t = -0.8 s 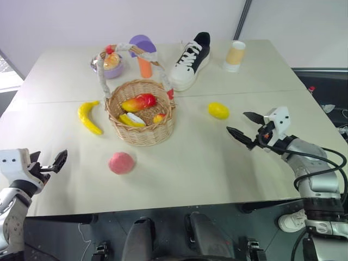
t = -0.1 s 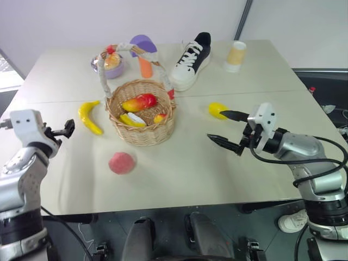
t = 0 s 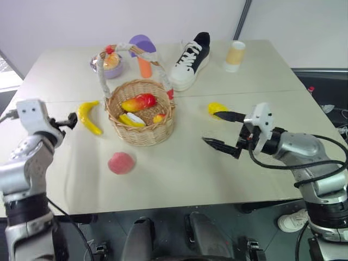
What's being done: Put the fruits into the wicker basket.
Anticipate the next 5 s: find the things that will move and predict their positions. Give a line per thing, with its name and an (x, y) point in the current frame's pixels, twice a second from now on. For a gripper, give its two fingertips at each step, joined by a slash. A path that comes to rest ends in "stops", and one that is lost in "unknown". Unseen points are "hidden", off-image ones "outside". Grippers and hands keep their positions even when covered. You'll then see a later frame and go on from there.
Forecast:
yellow banana: (88, 117) (88, 117) (77, 115) (82, 108) (135, 97) (145, 107) stops
pink peach: (121, 163) (121, 163) (121, 163) (121, 163) (121, 163) (121, 163) (121, 163) (119, 148) (129, 117) (148, 111) (154, 116)
left gripper: (43, 115)/(75, 113) (71, 113)/(95, 114) (71, 111)/(86, 113) (80, 104)/(88, 107) (129, 88)/(140, 97) (107, 95)/(123, 110) (113, 133)/(123, 154) (119, 138)/(125, 157) (129, 108)/(139, 123) (148, 106)/(160, 126) (157, 119)/(169, 143)
right gripper: (202, 138)/(213, 114) (185, 147)/(194, 117) (182, 146)/(191, 115) (182, 141)/(192, 111) (178, 139)/(188, 110) (177, 140)/(188, 112) (174, 144)/(184, 114) (173, 146)/(182, 116) (179, 141)/(189, 115) (200, 124)/(212, 108) (212, 114)/(223, 105)

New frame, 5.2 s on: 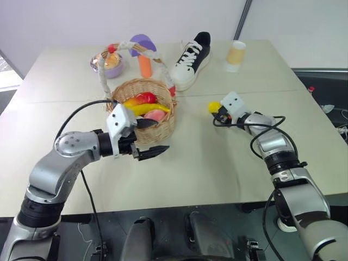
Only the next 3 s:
yellow banana: (145, 110) (145, 110) (145, 110) (145, 110) (146, 110) (179, 105) (259, 91)
pink peach: (154, 116) (155, 116) (156, 117) (156, 117) (157, 117) (185, 114) (262, 98)
yellow lemon: (219, 110) (182, 109) (145, 102) (150, 110) (150, 110) (182, 106) (264, 93)
wicker basket: (140, 105) (140, 105) (140, 105) (140, 105) (142, 105) (178, 99) (264, 87)
left gripper: (158, 122)/(170, 146) (118, 115)/(133, 131) (111, 114)/(128, 131) (113, 113)/(131, 130) (122, 111)/(139, 128) (126, 110)/(142, 127) (139, 105)/(153, 123)
right gripper: (212, 113)/(223, 105) (176, 118)/(183, 100) (142, 111)/(152, 90) (155, 113)/(168, 87) (162, 92)/(176, 84) (206, 89)/(213, 86) (294, 84)/(299, 82)

